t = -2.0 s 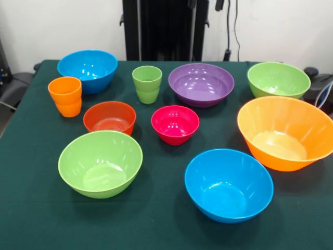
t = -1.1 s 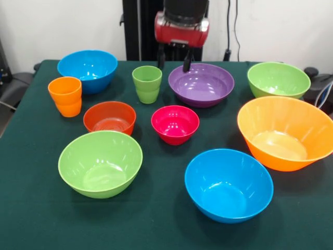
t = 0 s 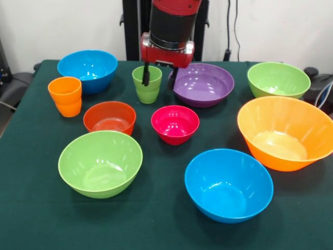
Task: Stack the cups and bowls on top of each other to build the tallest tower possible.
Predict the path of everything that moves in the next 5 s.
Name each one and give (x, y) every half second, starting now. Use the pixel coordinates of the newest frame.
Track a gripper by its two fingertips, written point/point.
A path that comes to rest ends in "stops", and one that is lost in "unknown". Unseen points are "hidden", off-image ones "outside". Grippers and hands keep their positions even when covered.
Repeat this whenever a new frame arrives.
green cup: (147, 84) (147, 84) (147, 84) (147, 84) (147, 84) (147, 84) (147, 84) (146, 85) (142, 90) (143, 88) (146, 76)
gripper: (170, 90)/(152, 87) (150, 82)/(132, 78) (141, 73)/(123, 68) (142, 71)/(124, 65) (145, 73)/(128, 68) (143, 75)/(127, 70) (140, 79)/(124, 74) (139, 89)/(123, 84) (130, 93)/(126, 92) (130, 92)/(127, 91) (134, 73)/(134, 73)

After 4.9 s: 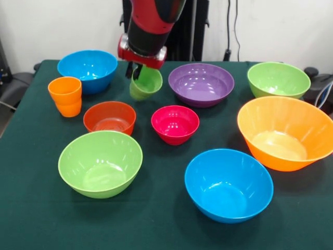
green cup: (146, 83) (148, 59) (139, 65) (126, 81) (111, 108) (114, 112) (135, 96) (137, 93) (117, 99) (104, 87) (104, 69)
gripper: (132, 83)/(132, 83) (135, 57)/(135, 57) (126, 54)/(126, 54) (111, 75)/(111, 75) (93, 104)/(93, 104) (96, 109)/(96, 109) (119, 90)/(119, 90) (126, 86)/(126, 86) (101, 96)/(101, 96) (88, 85)/(88, 85) (87, 63)/(87, 63)

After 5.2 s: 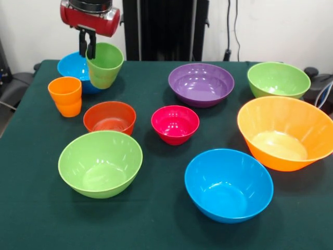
green cup: (105, 65) (106, 64) (102, 72) (97, 88) (98, 80) (121, 62) (148, 72) (144, 75) (120, 71) (111, 71) (114, 83)
gripper: (89, 59)/(89, 59) (90, 58)/(90, 58) (89, 65)/(89, 65) (84, 83)/(84, 83) (87, 73)/(87, 73) (106, 55)/(106, 55) (138, 68)/(138, 68) (133, 70)/(133, 70) (108, 65)/(108, 65) (96, 62)/(96, 62) (101, 76)/(101, 76)

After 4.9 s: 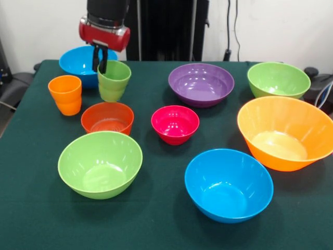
green cup: (113, 80) (118, 94) (116, 95) (117, 95) (115, 86) (108, 87) (108, 98) (113, 105) (111, 109) (104, 114) (98, 116)
red-orange bowl: (107, 120) (119, 97) (118, 97) (116, 102) (114, 118) (113, 119) (113, 119) (113, 119) (113, 119) (109, 118) (107, 120)
gripper: (100, 74)/(100, 74) (108, 90)/(108, 90) (104, 92)/(104, 92) (105, 90)/(105, 90) (103, 77)/(103, 77) (92, 79)/(92, 79) (94, 97)/(94, 97) (101, 103)/(101, 103) (99, 105)/(99, 105) (90, 114)/(90, 114) (92, 130)/(78, 126)

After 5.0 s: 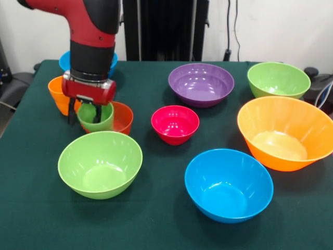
green cup: (98, 116) (111, 117) (133, 108) stops
red-orange bowl: (107, 120) (117, 120) (137, 115) stops
gripper: (89, 127)/(78, 124) (104, 136)/(87, 132) (126, 121)/(109, 117) (129, 110)/(112, 105) (127, 110)/(111, 105) (121, 96)/(104, 91) (121, 41)/(102, 35) (125, 19)/(105, 13) (152, 26)/(133, 21) (175, 41)/(155, 38) (190, 63)/(171, 60)

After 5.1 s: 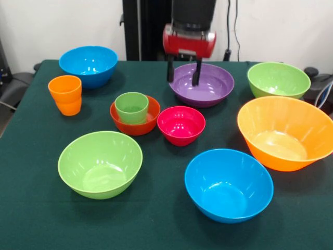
small pink bowl: (181, 126) (181, 126) (181, 126) (181, 126) (181, 125) (178, 126) (174, 132) (172, 133) (173, 130) (181, 118) (186, 102)
gripper: (193, 84)/(175, 82) (193, 117)/(175, 113) (193, 129)/(175, 124) (207, 129)/(189, 124) (207, 129)/(190, 123) (197, 147)/(182, 141) (194, 154)/(178, 148) (191, 154)/(186, 152) (190, 153)/(186, 151) (197, 134)/(197, 134) (207, 113)/(207, 113)

